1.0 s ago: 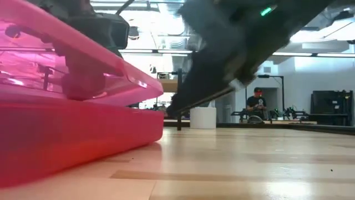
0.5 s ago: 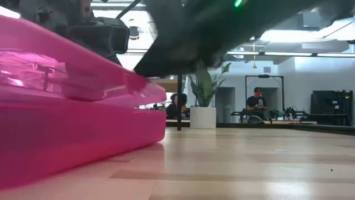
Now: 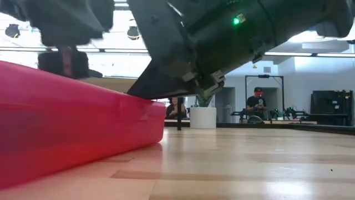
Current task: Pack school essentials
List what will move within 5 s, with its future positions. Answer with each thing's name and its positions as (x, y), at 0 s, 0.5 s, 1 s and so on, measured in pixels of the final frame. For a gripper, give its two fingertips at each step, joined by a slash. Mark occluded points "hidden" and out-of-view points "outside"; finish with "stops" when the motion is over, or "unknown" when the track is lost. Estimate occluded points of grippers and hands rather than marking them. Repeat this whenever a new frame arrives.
pink translucent pencil box: (72, 121) (72, 121) (72, 121) (78, 122) (105, 122) (145, 123) (166, 123) stops
robot's left gripper: (107, 26)/(107, 26) outside outside outside (6, 131)/(6, 131) (89, 125)/(89, 125) (108, 43)/(108, 43) outside outside outside (39, 2)/(39, 2)
robot's right gripper: (141, 103)/(148, 103) (140, 101)/(147, 102) (137, 96)/(144, 98) (138, 96)/(145, 98) (140, 94)/(148, 97) (140, 94)/(148, 98) outside (253, 25)/(254, 27) (276, 50)/(276, 52) (275, 59)/(275, 61) (275, 59)/(275, 61)

